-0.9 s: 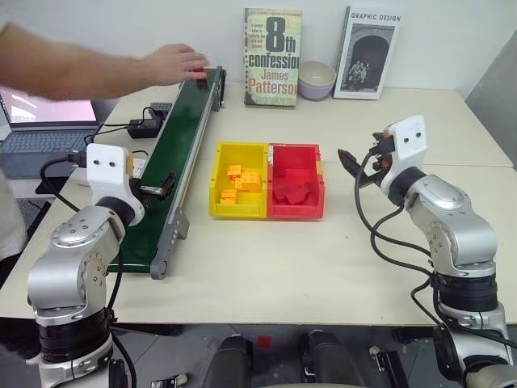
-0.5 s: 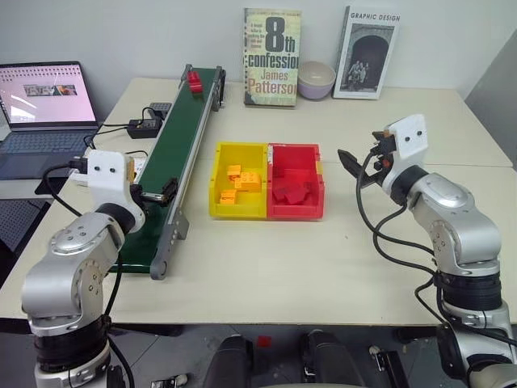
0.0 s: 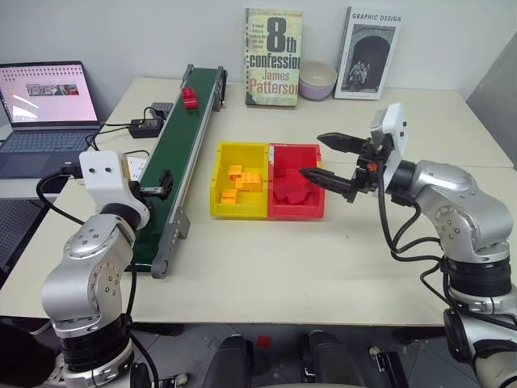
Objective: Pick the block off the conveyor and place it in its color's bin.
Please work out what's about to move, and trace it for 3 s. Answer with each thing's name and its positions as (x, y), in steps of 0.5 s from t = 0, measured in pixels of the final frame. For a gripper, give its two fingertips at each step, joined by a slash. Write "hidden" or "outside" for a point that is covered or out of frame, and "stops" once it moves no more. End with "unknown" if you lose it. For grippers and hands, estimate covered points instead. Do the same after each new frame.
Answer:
red toy block: (190, 98) (181, 116) (173, 135) (164, 157) (155, 176) (144, 180) (254, 153)
left gripper: (168, 171)/(121, 171) (178, 168)/(131, 167) (185, 167)/(138, 165) (183, 169)/(138, 168) (172, 171)/(139, 171) (156, 173)/(133, 175) (272, 155)/(259, 145)
right gripper: (299, 170)/(317, 137) (294, 169)/(312, 133) (290, 169)/(307, 132) (288, 180)/(303, 139) (288, 184)/(301, 143) (289, 177)/(303, 136) (316, 177)/(342, 143)

